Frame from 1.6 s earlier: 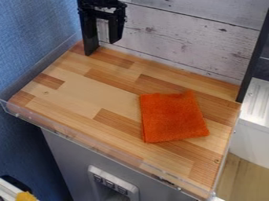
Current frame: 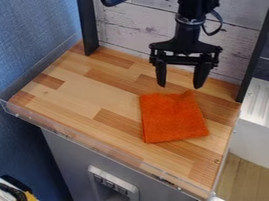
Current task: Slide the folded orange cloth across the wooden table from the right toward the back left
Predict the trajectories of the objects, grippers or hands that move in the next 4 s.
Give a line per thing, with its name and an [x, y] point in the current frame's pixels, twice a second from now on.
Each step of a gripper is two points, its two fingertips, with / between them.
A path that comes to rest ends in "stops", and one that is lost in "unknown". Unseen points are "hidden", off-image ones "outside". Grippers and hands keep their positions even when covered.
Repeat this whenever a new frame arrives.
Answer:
folded orange cloth: [171, 118] [171, 118] [171, 118] [171, 118] [171, 118] [161, 114] [133, 102] [126, 92] [123, 88]
black robot gripper: [162, 87]/[197, 89] [170, 99]/[194, 100] [178, 111]/[191, 112] [185, 121]/[189, 122] [185, 124]/[190, 125] [169, 123]/[173, 123] [137, 107]/[141, 108] [124, 90]/[128, 91] [115, 79]/[119, 80]

